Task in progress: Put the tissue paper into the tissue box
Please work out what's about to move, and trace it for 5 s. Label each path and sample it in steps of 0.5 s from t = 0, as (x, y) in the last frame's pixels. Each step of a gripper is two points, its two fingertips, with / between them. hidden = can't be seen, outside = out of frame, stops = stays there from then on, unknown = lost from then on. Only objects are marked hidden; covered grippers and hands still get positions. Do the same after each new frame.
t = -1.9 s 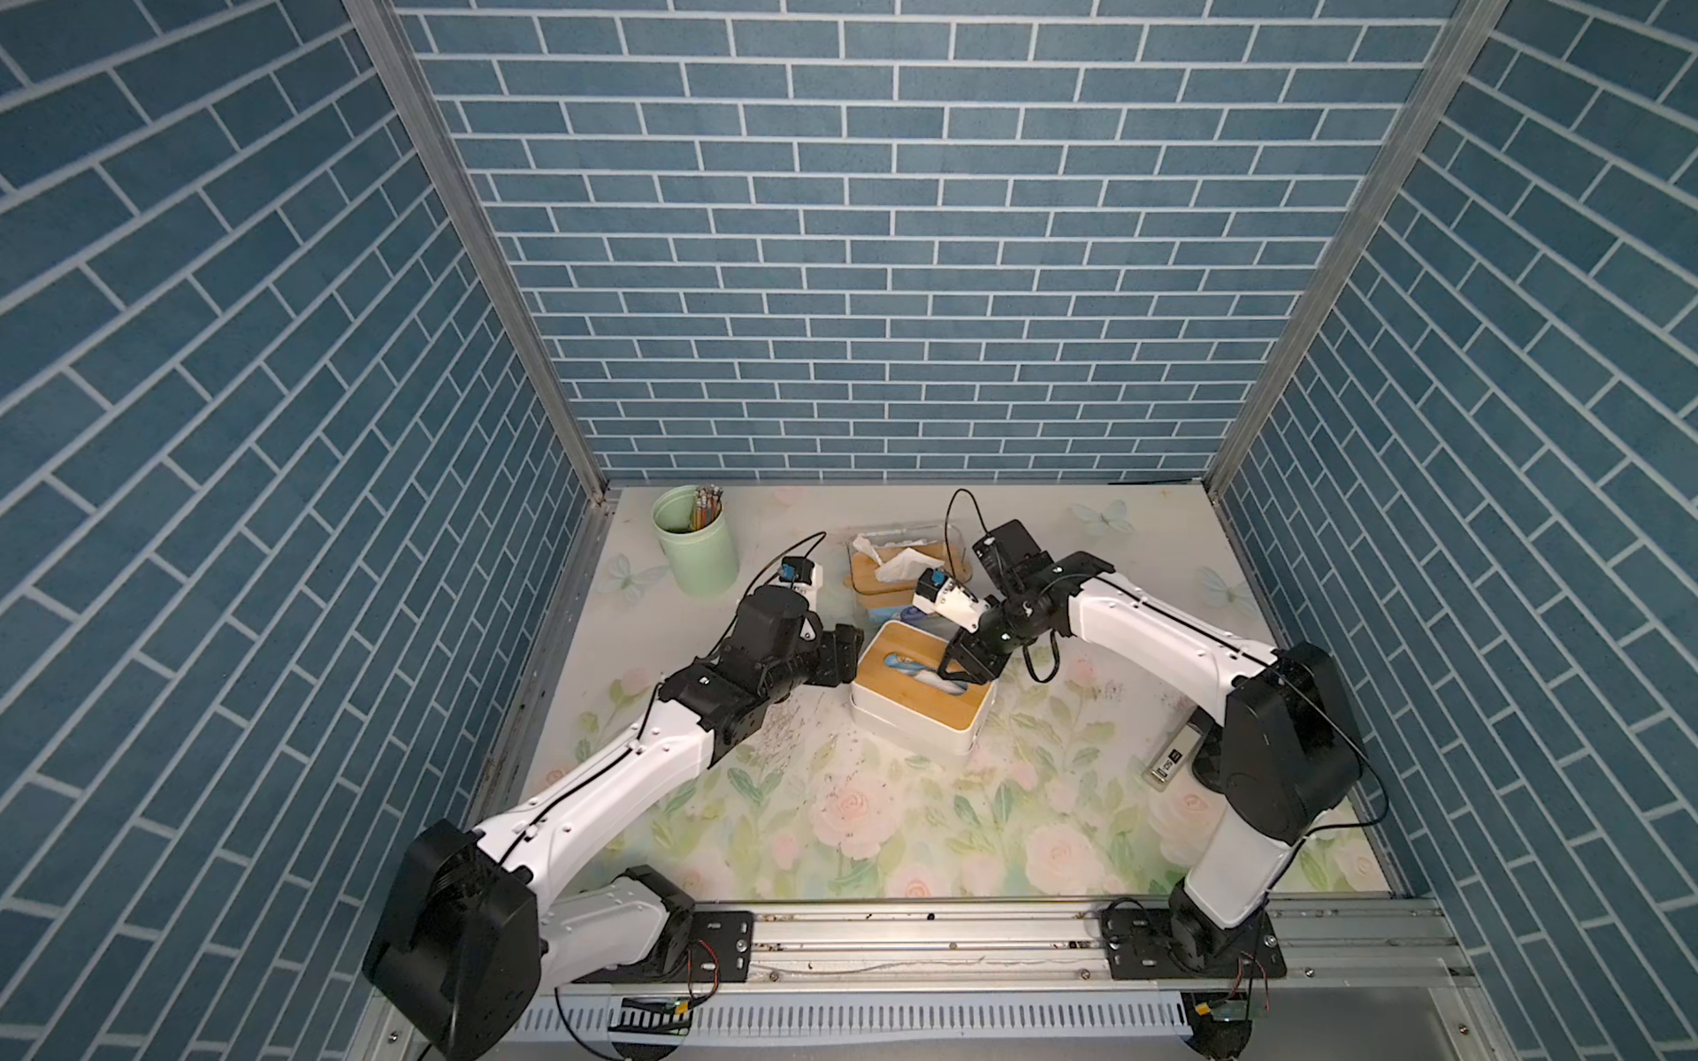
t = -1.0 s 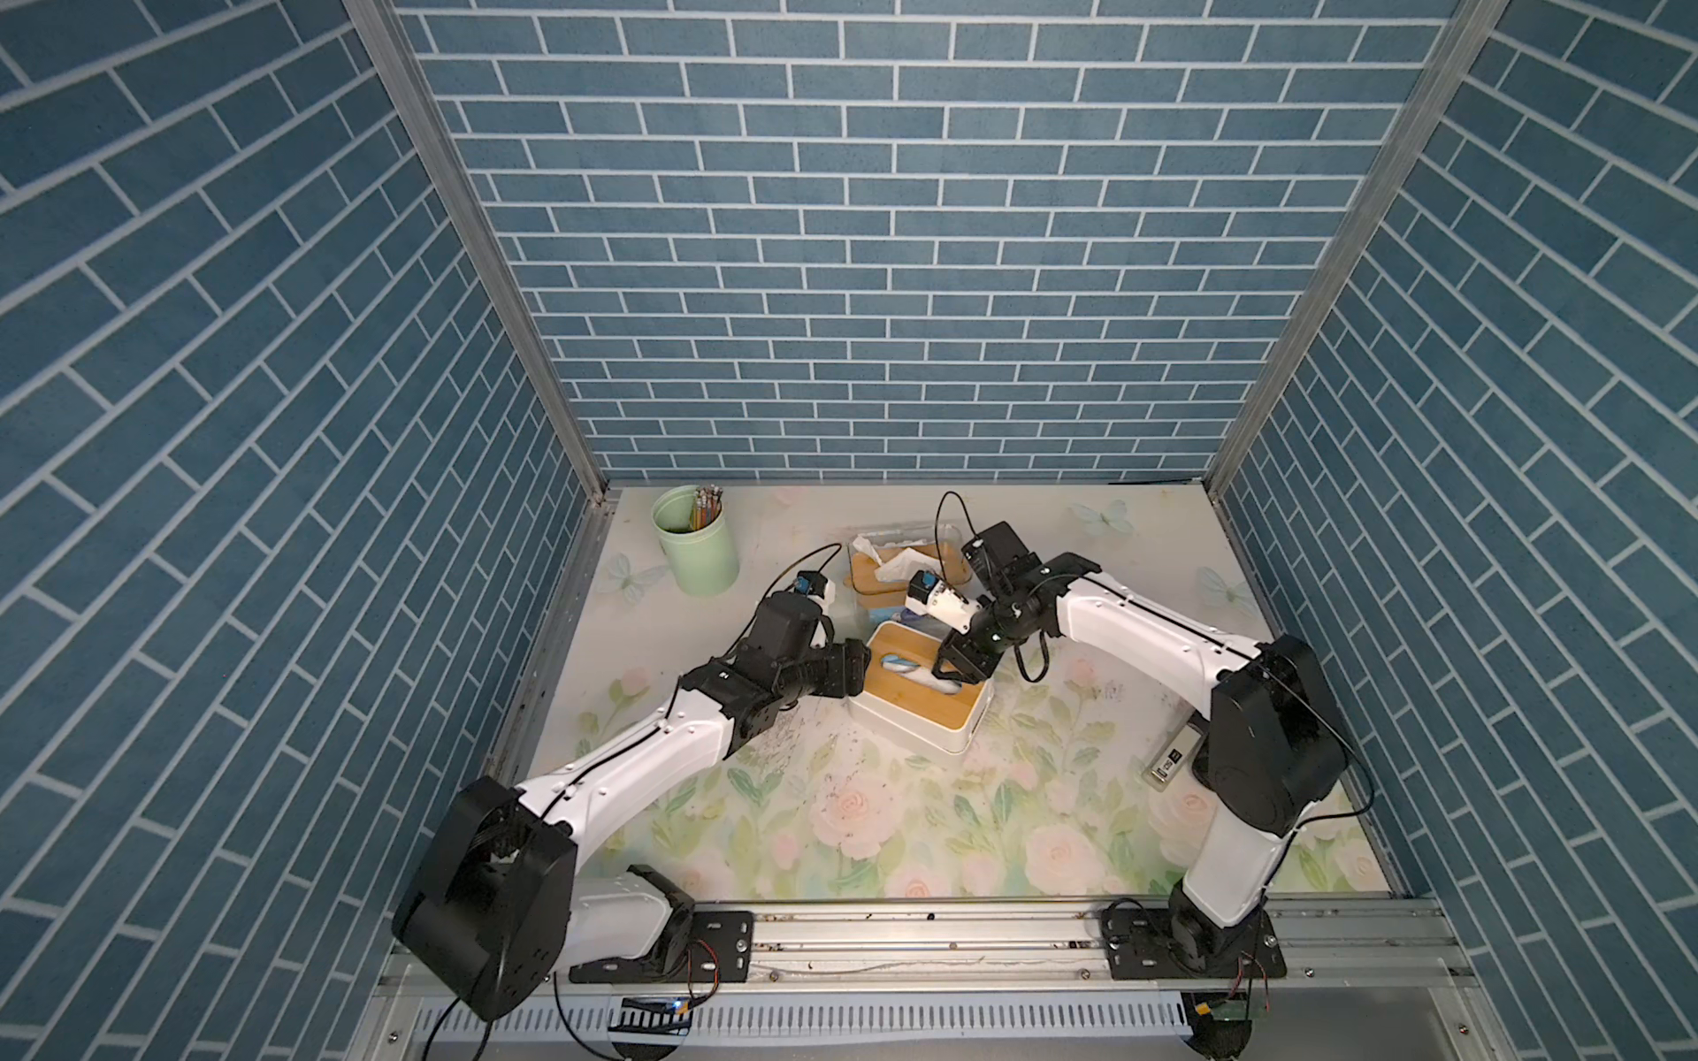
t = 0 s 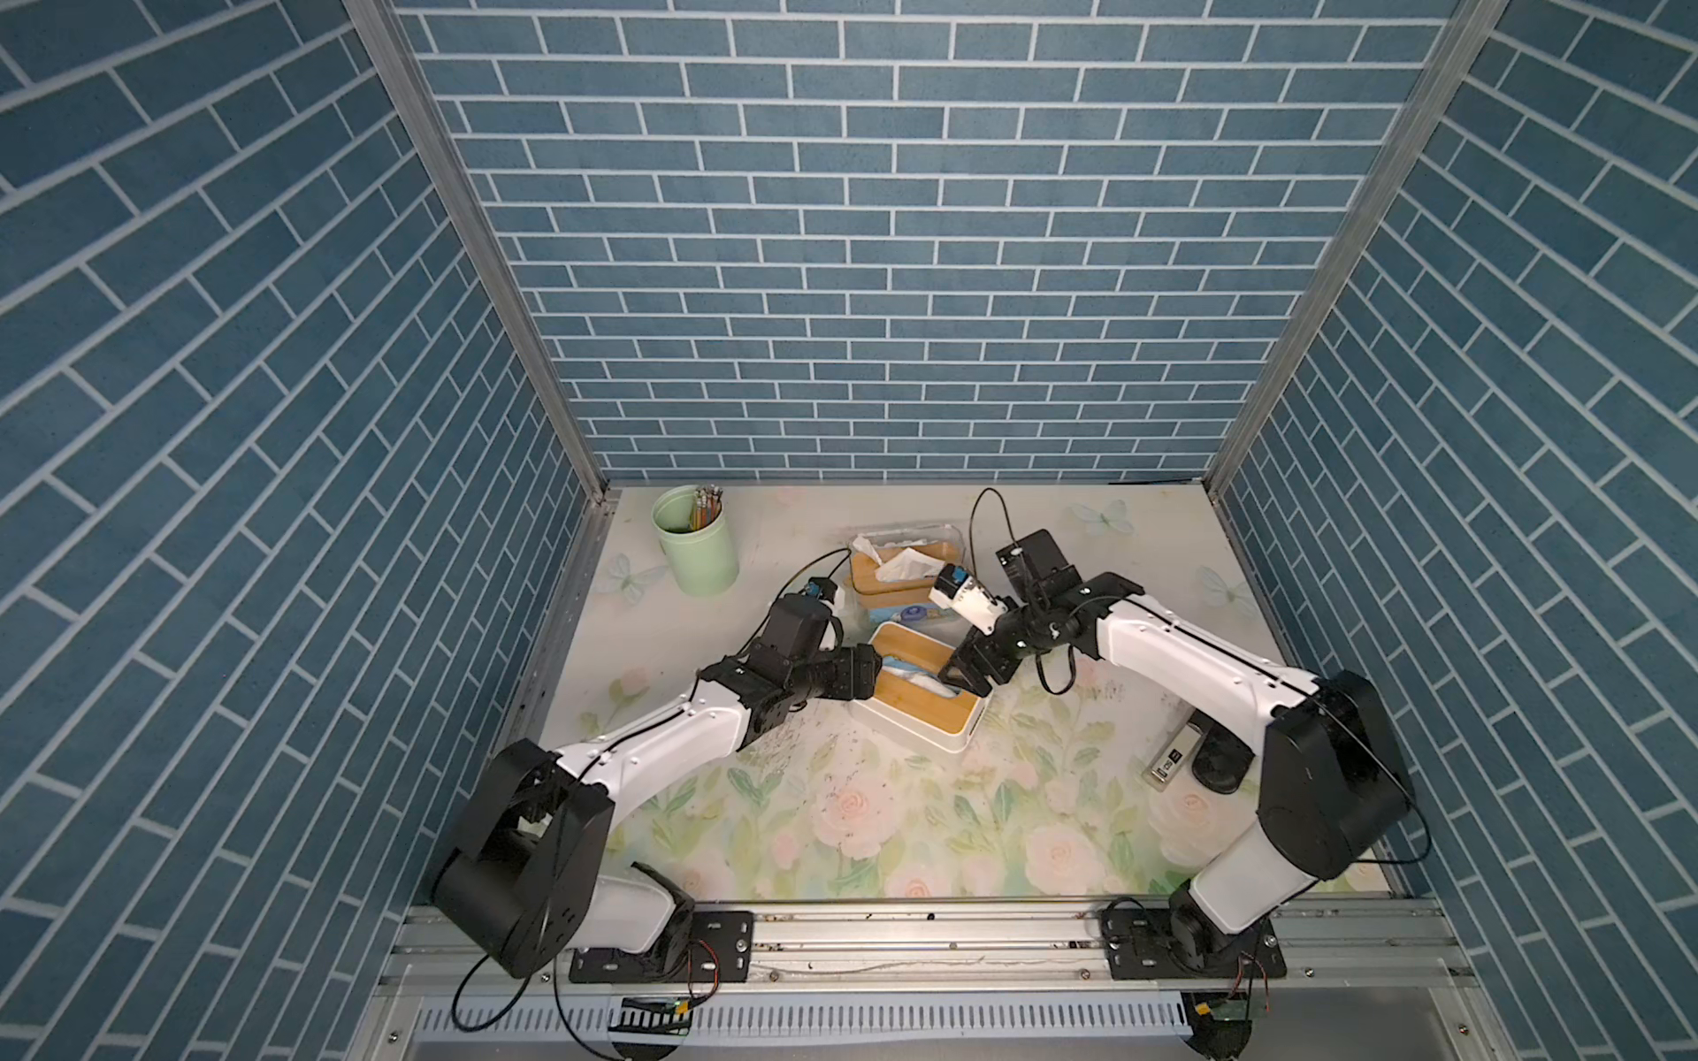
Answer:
robot's left gripper: (831, 659)/(880, 662) (838, 647)/(888, 649) (857, 652)/(901, 654) (851, 659)/(894, 656) (854, 687)/(902, 678) stops
robot's right gripper: (942, 677)/(972, 638) (969, 705)/(998, 680) (950, 711)/(974, 696) (947, 694)/(969, 691) (964, 660)/(989, 663) (966, 678)/(988, 680) (965, 679)/(979, 682) (960, 673)/(972, 679) (956, 671)/(970, 679) (950, 664)/(966, 673) (942, 655)/(959, 663)

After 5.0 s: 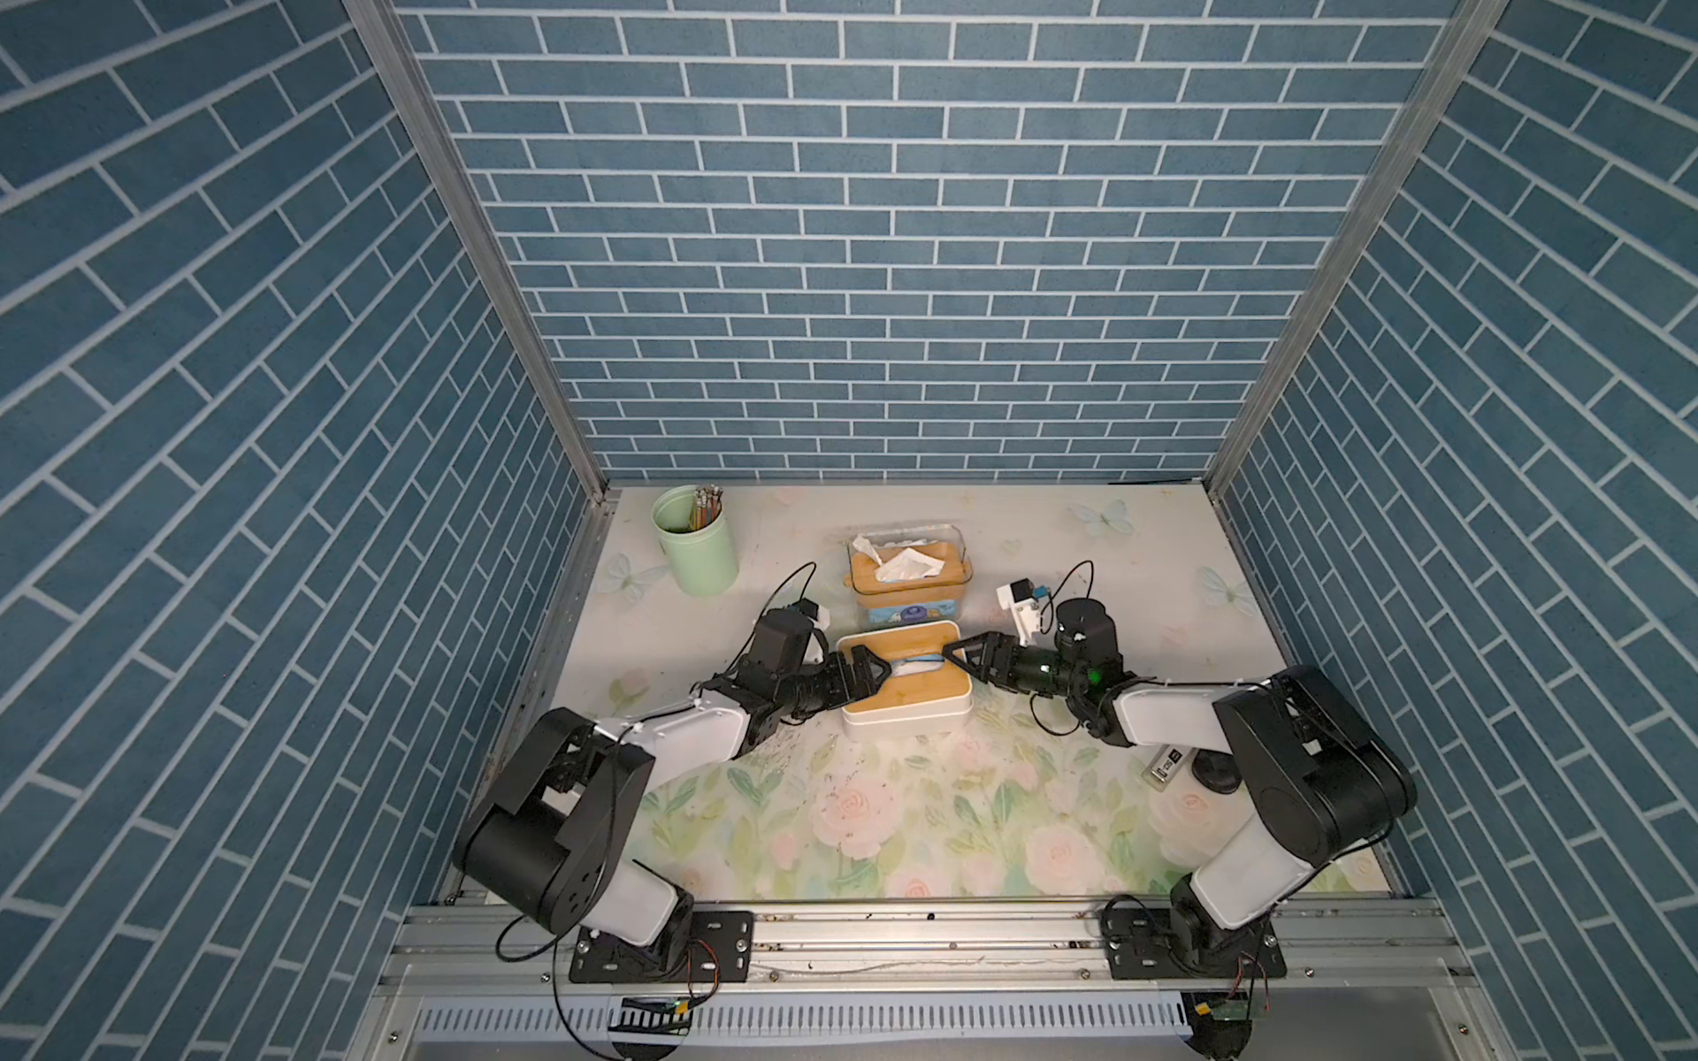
robot's right gripper: (942, 655)/(959, 663) (933, 651)/(963, 656) (950, 675)/(985, 677) (954, 677)/(976, 682) (950, 671)/(975, 677) (956, 678)/(989, 682) (960, 674)/(993, 678) (971, 664)/(1004, 667) (975, 654)/(1004, 655) (990, 659)/(1016, 662) (976, 673)/(1001, 677)

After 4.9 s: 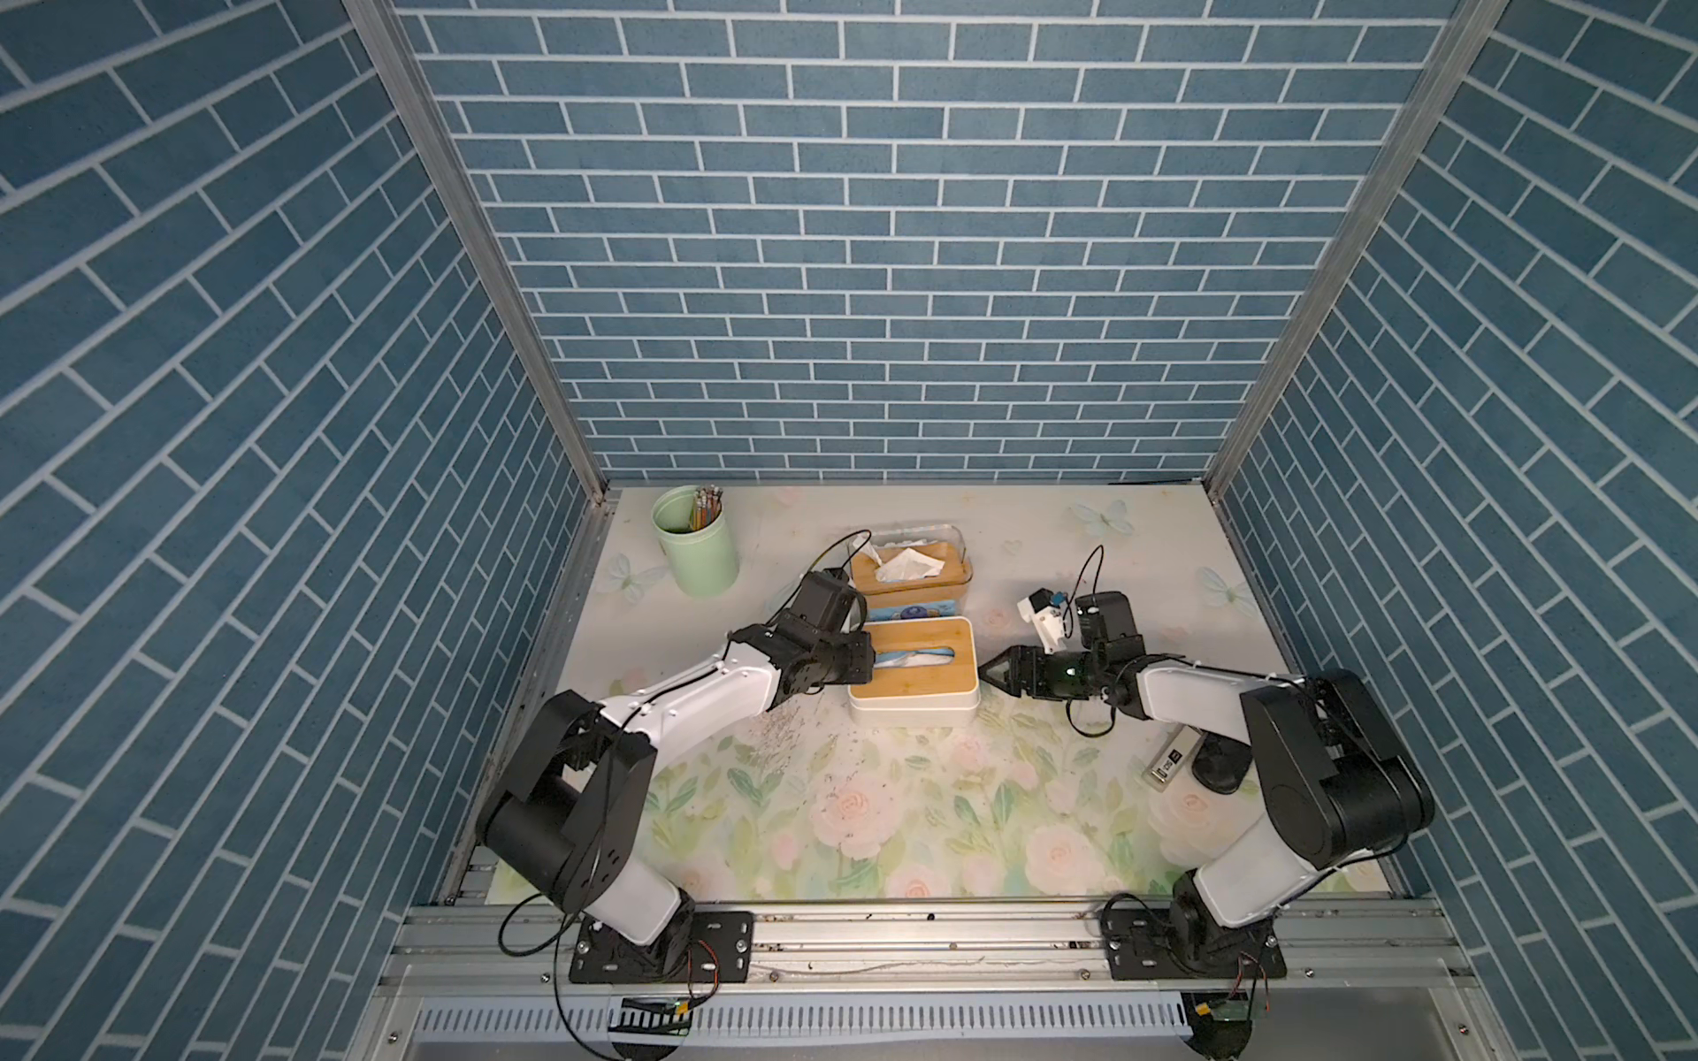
robot's left gripper: (850, 658)/(872, 657) (847, 655)/(868, 654) (845, 654)/(866, 653) (848, 645)/(869, 646) (847, 639)/(868, 640) (845, 638)/(865, 639) (845, 640)/(865, 642) (847, 644)/(861, 645) (835, 638)/(873, 640) (820, 641)/(862, 643) (805, 642)/(849, 642)
robot's right gripper: (978, 673)/(1004, 677) (969, 665)/(995, 666) (970, 659)/(1003, 654) (974, 660)/(1007, 653) (971, 660)/(1000, 656) (954, 659)/(976, 659) (953, 655)/(969, 655) (956, 642)/(977, 643) (945, 638)/(983, 633) (938, 629)/(967, 620) (952, 623)/(973, 617)

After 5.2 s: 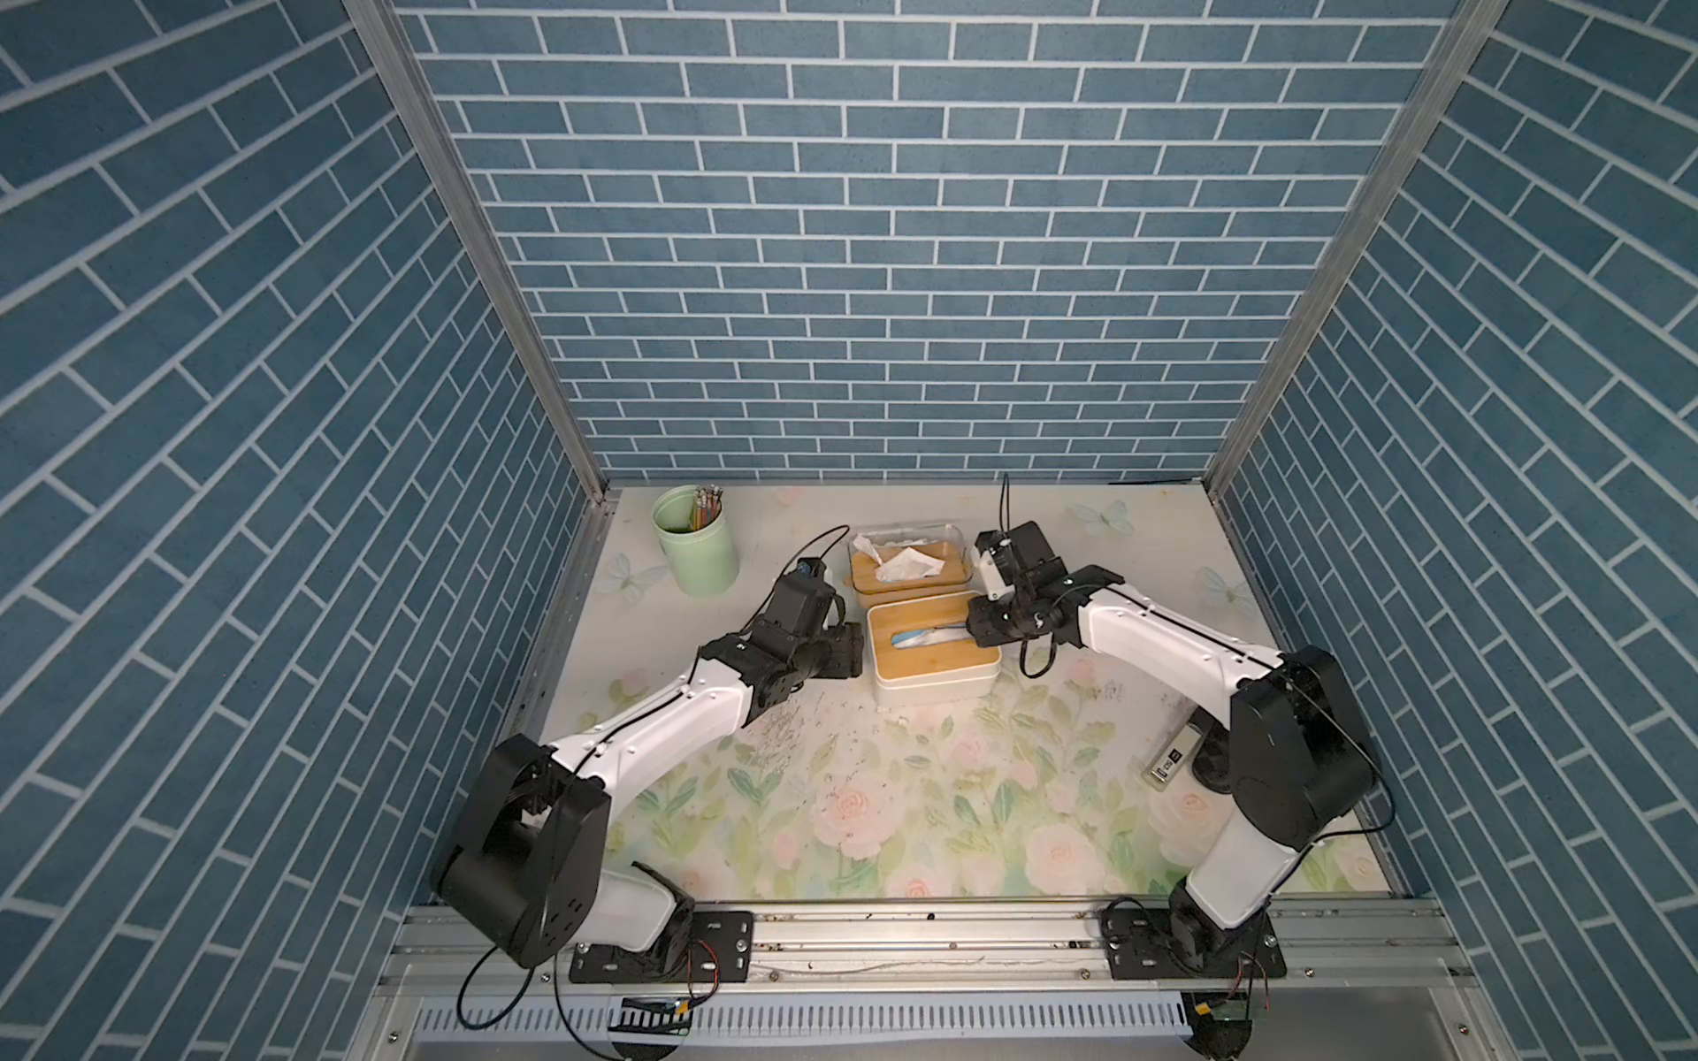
robot's left gripper: (815, 641)/(861, 641) (849, 634)/(897, 640) (882, 619)/(922, 649) (910, 619)/(937, 659) (921, 632)/(937, 657) (917, 634)/(935, 658) (917, 639)/(934, 662) (914, 622)/(934, 644) (913, 620)/(933, 642) (909, 613)/(931, 634) (900, 606)/(923, 626)
robot's right gripper: (969, 625)/(990, 621) (978, 632)/(997, 629) (978, 639)/(1001, 631) (991, 637)/(1024, 627) (1045, 678)/(1082, 676) (1005, 690)/(1031, 692) (995, 696)/(1012, 703) (1003, 695)/(1024, 703) (1012, 691)/(1037, 696) (1022, 681)/(1050, 684) (1024, 681)/(1051, 684)

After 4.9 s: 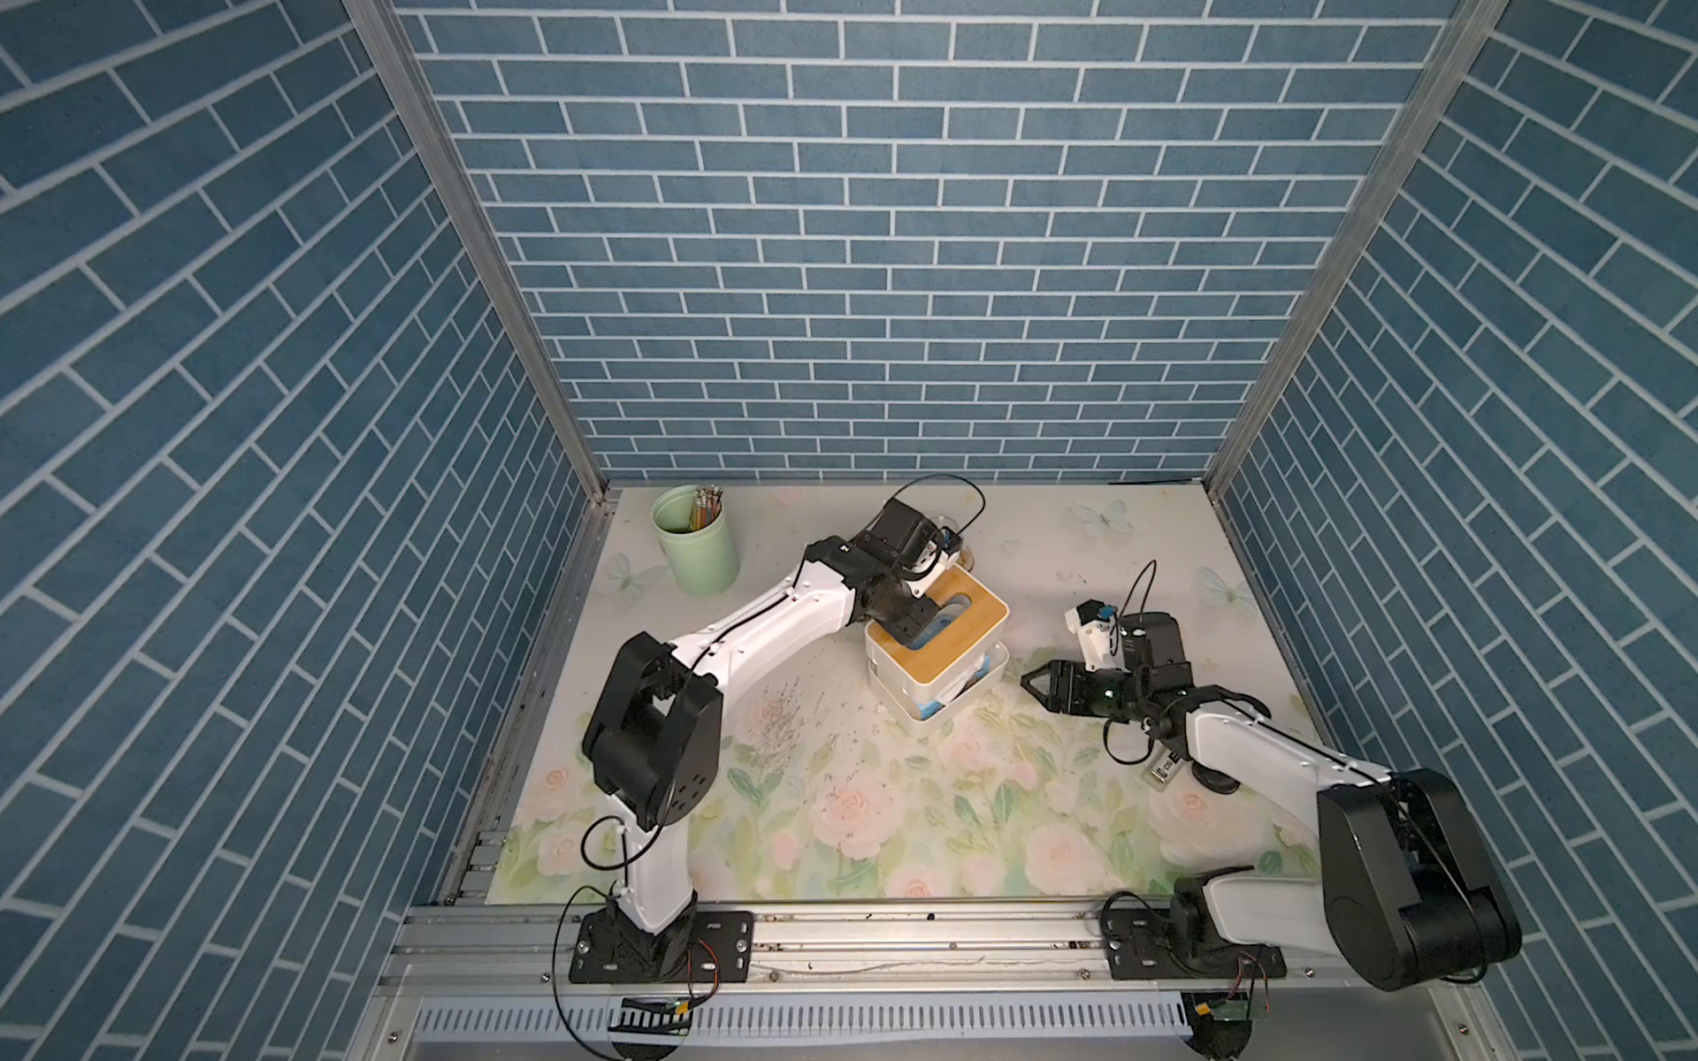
slotted wooden lid: (937, 626) (937, 634) (939, 642) (945, 642) (947, 645) (948, 646) (949, 647) (948, 646) (947, 643) (949, 640) (924, 667)
robot's left gripper: (902, 602)/(925, 623) (901, 614)/(924, 634) (904, 620)/(927, 641) (911, 618)/(933, 639) (913, 626)/(936, 646) (916, 627)/(939, 647) (918, 625)/(941, 645) (919, 622)/(941, 642) (901, 602)/(943, 634) (847, 606)/(907, 620) (848, 675)/(895, 664)
robot's right gripper: (1024, 680)/(1051, 684) (1024, 682)/(1051, 685) (1023, 682)/(1051, 685) (1023, 684)/(1050, 686) (1023, 685)/(1050, 688) (1021, 672)/(1049, 674) (1012, 634)/(1043, 634) (993, 638)/(1016, 639) (991, 677)/(1013, 675) (984, 602)/(1012, 602) (964, 681)/(986, 676)

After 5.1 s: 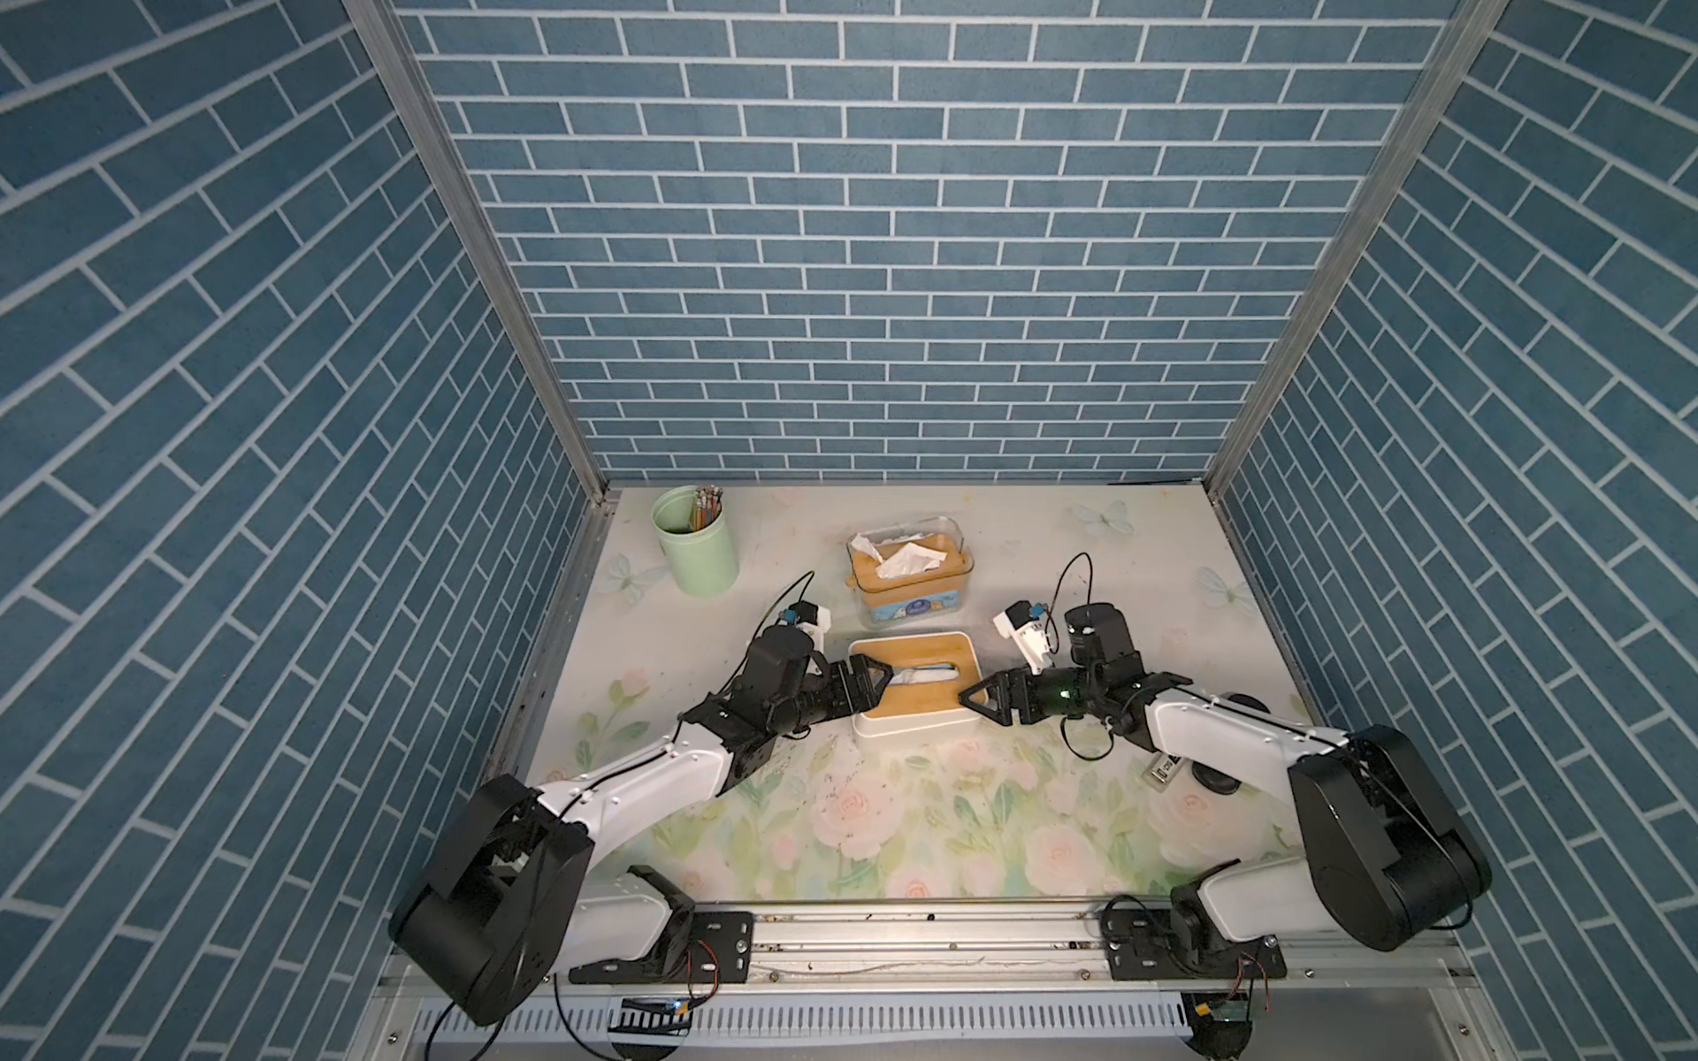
robot's right gripper: (962, 695)/(985, 689) (962, 667)/(990, 662) (958, 668)/(983, 667) (960, 663)/(986, 664) (961, 673)/(988, 672) (970, 662)/(998, 649) (933, 671)/(956, 645) (927, 681)/(939, 664) (927, 681)/(929, 678) (928, 689)/(929, 688) (940, 681)/(951, 664)

